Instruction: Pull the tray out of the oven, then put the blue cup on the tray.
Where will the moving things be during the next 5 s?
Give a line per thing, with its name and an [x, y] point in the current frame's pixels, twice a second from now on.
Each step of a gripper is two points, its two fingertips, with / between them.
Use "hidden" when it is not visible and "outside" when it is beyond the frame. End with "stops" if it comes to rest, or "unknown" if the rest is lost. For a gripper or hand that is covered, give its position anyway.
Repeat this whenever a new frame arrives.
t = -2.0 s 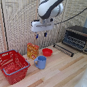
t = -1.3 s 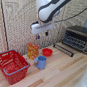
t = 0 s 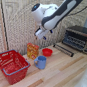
gripper: [52, 33]/[46, 38] [54, 32]/[50, 39] [59, 32]/[55, 39] [64, 34]/[61, 40] [70, 33]/[66, 40] [75, 34]/[71, 40] [77, 35]/[73, 41] [78, 38]/[74, 44] [78, 39]/[74, 44] [77, 40]/[76, 42] [76, 40]/[76, 40]

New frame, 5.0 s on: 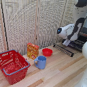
dark ribbed oven tray: [78, 39] [76, 40] [74, 41] stops
gripper: [76, 40]/[76, 40] [73, 41]/[73, 42] [69, 43]/[68, 44] [68, 42]/[66, 45] [69, 34]/[65, 40] [70, 32]/[66, 37] [70, 32]/[65, 37] [69, 33]/[62, 37] [66, 34]/[58, 37] [61, 36]/[53, 38] [56, 39]/[48, 41]

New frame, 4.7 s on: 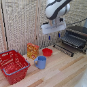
blue cup: [41, 62] [41, 62] [41, 62] [41, 62] [41, 62] [41, 62] [41, 62] [41, 62] [42, 63] [43, 63] [45, 63]
gripper: [59, 37]/[51, 39] [54, 41]/[46, 42] [51, 46]/[42, 47] [51, 49]/[42, 50] [48, 53]/[39, 55] [49, 54]/[41, 56] [52, 55]/[43, 57] [55, 55]/[47, 58] [55, 58]/[48, 61] [55, 60]/[48, 62] [53, 61]/[50, 62]

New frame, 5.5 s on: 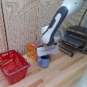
blue cup: [44, 61] [42, 51] [40, 42] [41, 33] [43, 25] [49, 24] [56, 24] [62, 24] [67, 26] [69, 28] [69, 32]
gripper: [50, 59]/[50, 59] [49, 52]/[49, 53] [46, 41]/[46, 41] [46, 31]/[45, 31] [49, 24]/[49, 24] [55, 23]/[55, 23] [62, 23]/[61, 23] [69, 24]/[68, 24] [74, 25]/[73, 25] [76, 27]/[76, 27] [76, 32]/[76, 32]

